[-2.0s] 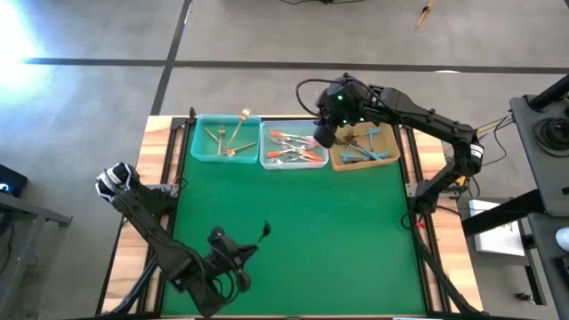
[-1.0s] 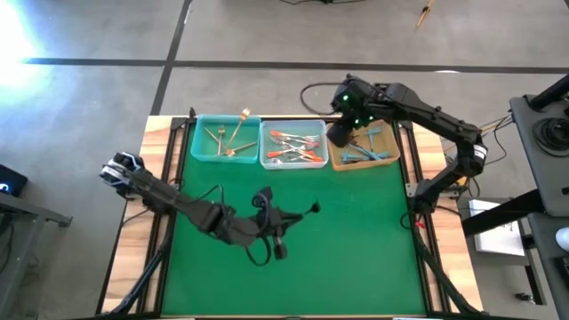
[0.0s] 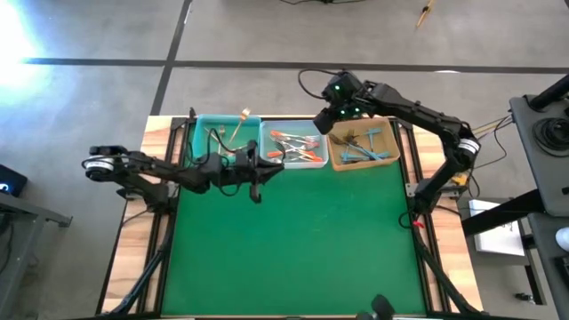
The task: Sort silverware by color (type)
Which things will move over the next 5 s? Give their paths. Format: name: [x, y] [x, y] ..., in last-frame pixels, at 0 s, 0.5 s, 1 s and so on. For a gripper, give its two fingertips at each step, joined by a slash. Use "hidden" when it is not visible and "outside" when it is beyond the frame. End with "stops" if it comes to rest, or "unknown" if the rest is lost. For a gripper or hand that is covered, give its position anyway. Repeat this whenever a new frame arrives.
dark utensil with blue handle: [283, 159] [276, 141] [271, 140] [271, 142] [268, 144] [269, 141] [270, 144] [272, 144] [277, 144] [300, 140] [336, 135]
robot's left gripper: [284, 167]/[284, 167] [277, 143]/[277, 143] [272, 142]/[272, 142] [272, 144]/[272, 144] [271, 147]/[271, 147] [272, 141]/[272, 141] [274, 145]/[274, 145] [274, 145]/[274, 145] [274, 145]/[274, 145] [279, 155]/[280, 156] [279, 164]/[280, 166]
robot's right gripper: [320, 116]/[325, 112] [301, 128]/[304, 123] [288, 139]/[290, 133] [286, 143]/[289, 135] [280, 157]/[284, 147] [276, 158]/[281, 147] [273, 155]/[279, 144] [276, 148]/[276, 147] [276, 145]/[276, 145] [306, 124]/[306, 124] [358, 120]/[358, 120]

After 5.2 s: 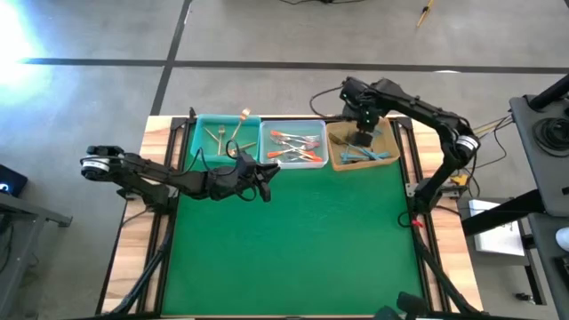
dark utensil with blue handle: [350, 133] [350, 142] stops
robot's left gripper: [278, 166]/[280, 167] [278, 166]/[279, 168] [276, 169]/[277, 170] [276, 167]/[278, 169] [276, 167]/[277, 169] [275, 168]/[276, 170] [277, 166]/[279, 168] [284, 157]/[285, 159] [272, 155]/[273, 156] [238, 155]/[239, 156] [225, 159]/[225, 160]
robot's right gripper: [364, 127]/[364, 127] [368, 141]/[369, 138] [371, 151]/[371, 149] [377, 145]/[378, 143] [373, 143]/[374, 142] stops

